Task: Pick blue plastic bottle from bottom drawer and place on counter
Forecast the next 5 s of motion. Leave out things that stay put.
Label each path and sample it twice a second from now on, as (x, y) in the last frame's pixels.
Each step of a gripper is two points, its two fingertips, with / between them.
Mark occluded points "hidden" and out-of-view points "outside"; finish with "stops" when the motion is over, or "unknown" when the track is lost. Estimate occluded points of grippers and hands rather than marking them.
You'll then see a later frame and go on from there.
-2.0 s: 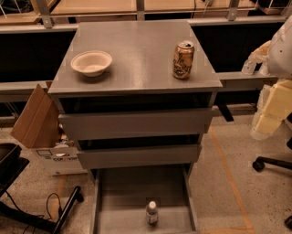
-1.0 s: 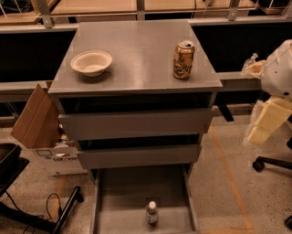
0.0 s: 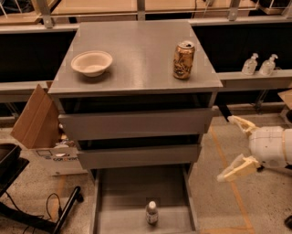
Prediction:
robot gripper: (229, 118)/(218, 179) (226, 125)/(215, 184) (223, 132)/(212, 190) (217, 145)/(206, 200) (206, 163)/(197, 213) (197, 173)/(189, 221) (191, 175)/(183, 222) (179, 181)/(175, 226) (169, 185)/(167, 228) (161, 188)/(160, 229) (157, 189)/(157, 229)

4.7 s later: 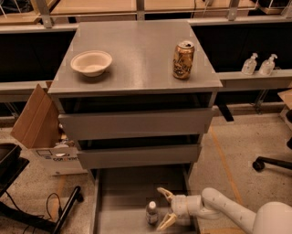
clear plastic water bottle: (152, 213) (152, 213) (152, 213) (152, 213) (151, 213) (151, 213) (154, 207) (155, 199) (158, 182) (165, 152) (173, 109)
robot gripper: (158, 189)/(157, 229) (157, 189)/(156, 229) (156, 189)/(155, 229) (152, 193)/(152, 225) (147, 198)/(148, 221) (145, 201)/(146, 218) (148, 195)/(147, 210) (149, 186)/(147, 202) (151, 167)/(149, 185) (156, 135)/(154, 155) (163, 91)/(159, 110)

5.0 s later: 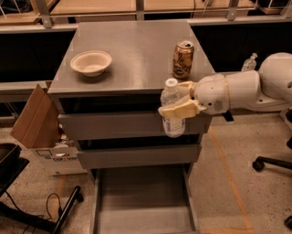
clear plastic water bottle: (173, 109) (173, 100) (173, 65) (168, 29) (160, 13) (151, 8) (141, 2) (131, 8) (129, 14) (129, 22) (130, 27)
robot gripper: (163, 91)/(159, 110) (163, 82)/(159, 101) (162, 47)/(157, 63) (157, 12)/(151, 20) (149, 0)/(144, 4) (141, 0)/(135, 2) (132, 0)/(127, 0) (122, 0)/(117, 0) (120, 3)/(115, 6) (121, 8)/(116, 13) (122, 13)/(117, 18)

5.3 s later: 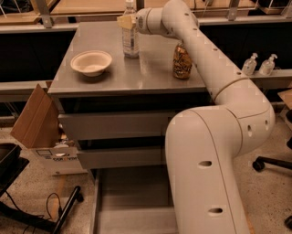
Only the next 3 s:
robot gripper: (122, 15)/(117, 20) (123, 15)/(118, 20) (122, 14)/(116, 21) (126, 9)/(110, 24) (129, 4)/(113, 19) (150, 1)/(138, 9) (176, 0)/(166, 3)

